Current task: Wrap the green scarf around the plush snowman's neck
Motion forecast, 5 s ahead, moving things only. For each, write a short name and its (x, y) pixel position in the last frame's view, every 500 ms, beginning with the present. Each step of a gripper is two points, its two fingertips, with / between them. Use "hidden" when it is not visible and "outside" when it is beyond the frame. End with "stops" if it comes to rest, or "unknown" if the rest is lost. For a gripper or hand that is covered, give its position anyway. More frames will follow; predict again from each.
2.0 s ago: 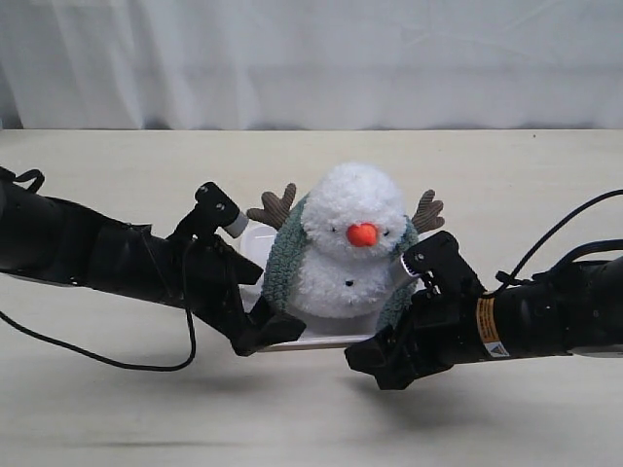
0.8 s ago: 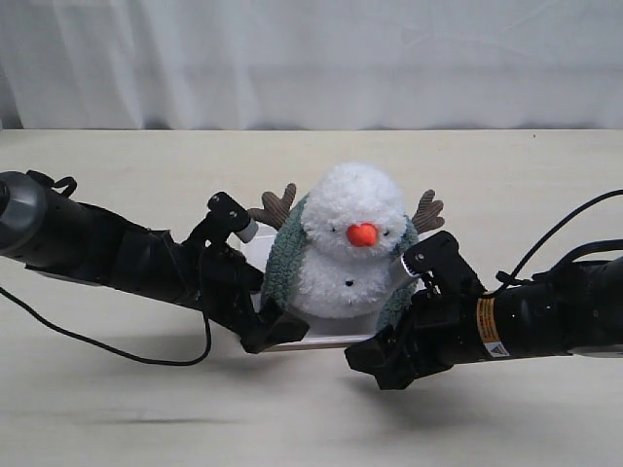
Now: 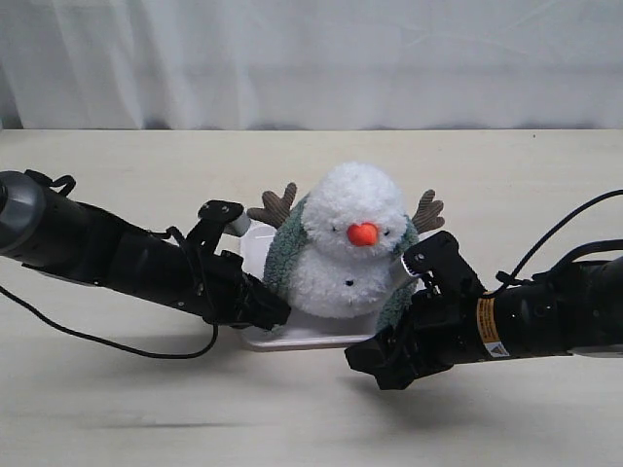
green scarf: (338, 269) (346, 277) (347, 286) stops
robot's left gripper: (297, 316)/(298, 317) (335, 333)/(335, 333) (346, 358)/(347, 359) (346, 375)/(347, 376) (354, 367)/(356, 370) (360, 351)/(372, 383) (337, 396)/(343, 445) (330, 407)/(333, 457) (324, 414)/(326, 465) (323, 430)/(327, 443) (293, 316)/(293, 316)
robot's right gripper: (345, 357)/(379, 330) (336, 357)/(368, 328) (320, 347)/(350, 318) (308, 329)/(339, 304) (307, 319)/(337, 296) (330, 314)/(333, 312) (331, 316)/(334, 314) (323, 349)/(357, 324) (370, 371)/(411, 346) (414, 332)/(438, 318) (458, 276)/(462, 274)

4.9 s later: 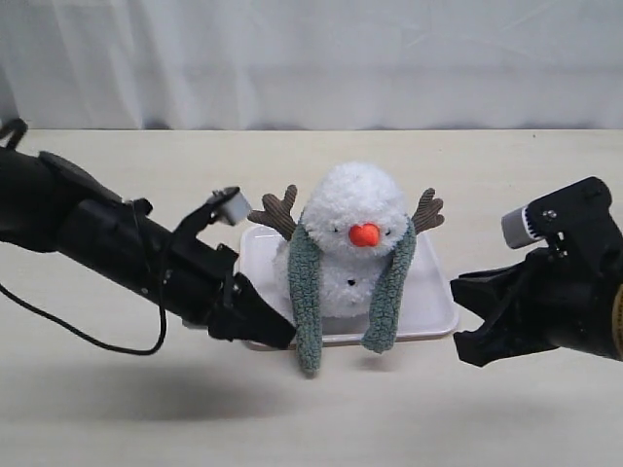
robot's left gripper: (300, 345)/(300, 345) (243, 202)/(243, 202) (138, 113)/(138, 113) (91, 73)/(91, 73) (40, 118)/(40, 118) outside outside outside outside outside outside
robot's right gripper: (451, 286)/(454, 284) (515, 211)/(519, 209) (586, 204)/(591, 202) (610, 196)/(615, 193) stops

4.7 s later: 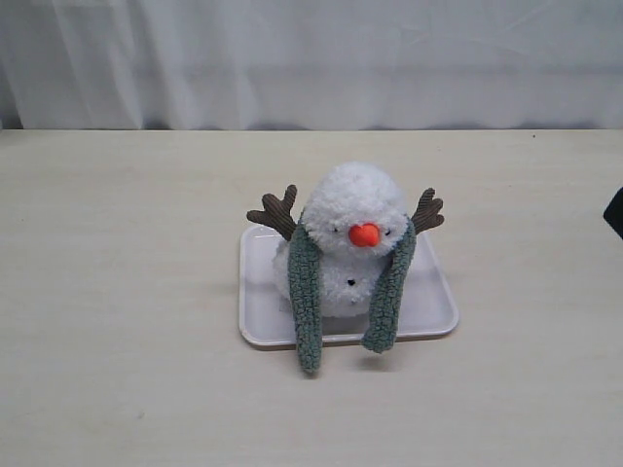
robot's right gripper: (610, 196)/(615, 193) (610, 196)/(615, 193) (610, 196)/(615, 193) (610, 196)/(615, 193) (610, 196)/(615, 193) (610, 196)/(615, 193) (610, 196)/(615, 193) (616, 212)/(621, 209) outside outside outside

